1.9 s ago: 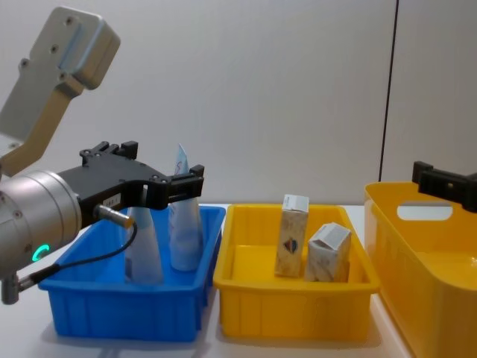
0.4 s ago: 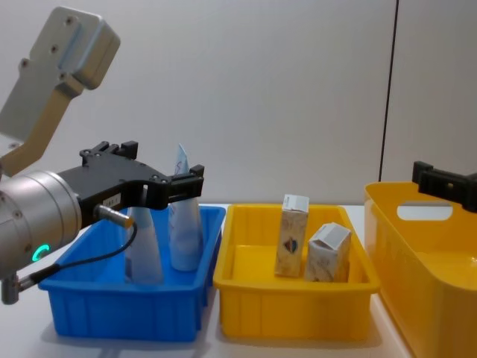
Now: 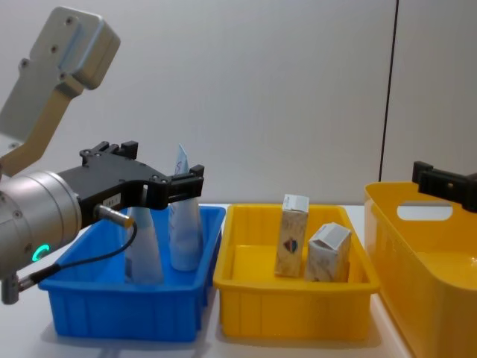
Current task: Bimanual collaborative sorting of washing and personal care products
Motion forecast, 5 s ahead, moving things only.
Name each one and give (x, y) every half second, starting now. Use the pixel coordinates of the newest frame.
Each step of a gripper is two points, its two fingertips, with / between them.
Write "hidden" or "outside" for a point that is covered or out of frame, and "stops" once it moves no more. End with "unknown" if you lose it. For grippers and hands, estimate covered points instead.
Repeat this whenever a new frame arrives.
right gripper: (417, 174)/(476, 163) (391, 174)/(460, 162) (307, 192)/(373, 179) (283, 204)/(348, 188) (280, 212)/(346, 197) (285, 227)/(349, 212) (288, 237)/(352, 224) (289, 245)/(353, 233) (286, 250)/(351, 239) (284, 254)/(346, 241) (287, 254)/(346, 243)

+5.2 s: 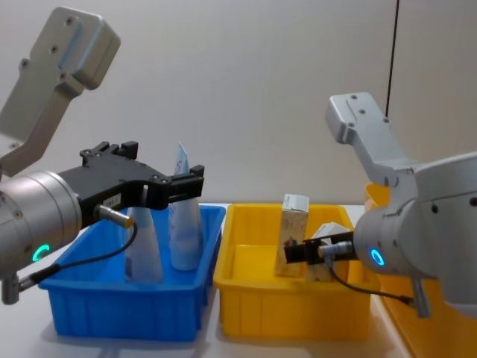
small white patterned carton: (326, 268) (325, 268) (323, 267) (323, 267) (321, 254) (315, 204) (308, 127) (372, 107) (440, 105) (450, 124) (461, 144)
right gripper: (288, 254)/(346, 243) (299, 252)/(338, 244) (306, 250)/(334, 245) (306, 250)/(334, 245) (304, 236)/(332, 231) (301, 184)/(330, 179) (299, 103)/(328, 100) (364, 83)/(392, 82) (431, 83)/(458, 83) (440, 103)/(465, 102) (450, 122)/(473, 121)

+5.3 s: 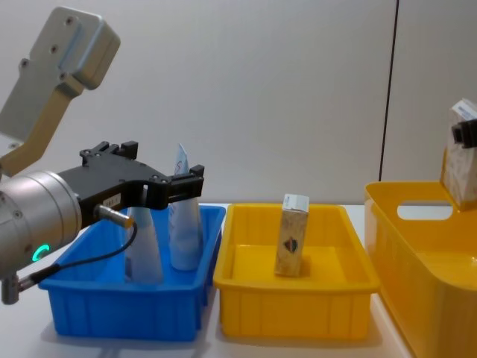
small white patterned carton: (467, 155) (471, 202) (474, 250) (476, 297) stops
blue and white cream tube: (142, 233) (142, 233) (142, 233) (142, 233) (142, 233) (142, 233) (141, 233) (139, 231) (137, 230) (137, 230) (138, 218)
left gripper: (131, 150)/(198, 179) (124, 157)/(191, 186) (118, 165)/(184, 193) (111, 172)/(177, 201) (100, 183)/(163, 208) (106, 190)/(166, 212) (115, 196)/(166, 214) (127, 201)/(157, 213) (132, 204)/(152, 212) (132, 204)/(151, 211) (135, 189)/(154, 197)
right gripper: (455, 134)/(476, 133) (449, 137)/(476, 135) (443, 140)/(476, 137) (438, 143)/(476, 139) stops

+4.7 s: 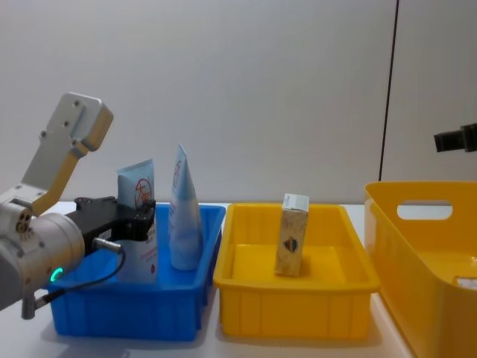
blue and white cream tube: (137, 230) (138, 200) (140, 126) (154, 43) (194, 7) (237, 0) (262, 0) (282, 0) (292, 0) (301, 0) (307, 1)
left gripper: (132, 204)/(151, 211) (136, 171)/(155, 178) (141, 99)/(159, 106) (154, 21)/(172, 25) (191, 0)/(209, 0) (232, 0)/(250, 0) (256, 0)/(274, 0) (275, 0)/(293, 0) (284, 0)/(302, 0) (292, 0)/(309, 0) (296, 0)/(314, 0)
right gripper: (438, 143)/(476, 139) (438, 143)/(476, 139) (437, 142)/(476, 138) (429, 133)/(476, 127) (400, 108)/(461, 95) (367, 84)/(434, 66) (349, 89)/(414, 54) (334, 83)/(399, 39) (321, 80)/(386, 37) (309, 74)/(374, 32) (298, 66)/(363, 27)

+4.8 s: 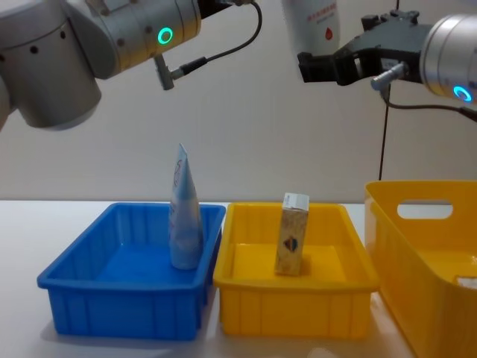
blue and white cream tube: (306, 0) (309, 2) (313, 3) (314, 3) (313, 4) (313, 4) (311, 7) (318, 4) (357, 0) (409, 2) (440, 11)
left gripper: (295, 0)/(313, 0) (298, 0)/(316, 0) (301, 0)/(319, 0) (303, 0)/(320, 0) (303, 0)/(320, 0) (303, 0)/(320, 0) (291, 0)/(328, 0) (278, 0)/(336, 0) (273, 0)/(338, 0) stops
right gripper: (303, 66)/(368, 25) (291, 66)/(356, 28) (282, 64)/(345, 30) (283, 59)/(335, 34) (287, 54)/(330, 36) (288, 50)/(326, 37) (290, 53)/(326, 39) (300, 47)/(335, 34) (341, 25)/(374, 17) (395, 9)/(427, 5) (430, 41)/(458, 32)

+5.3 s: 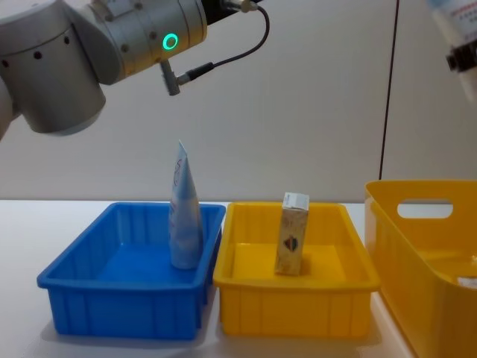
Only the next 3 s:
blue and white cream tube: (458, 17) (463, 81) (467, 149) (468, 142) (467, 117) (453, 152) (430, 227)
right gripper: (451, 60)/(476, 48) (462, 119)/(476, 105) (471, 182)/(476, 166) (472, 176)/(476, 161) (470, 153)/(476, 137) (462, 142)/(476, 125) (450, 139)/(476, 119)

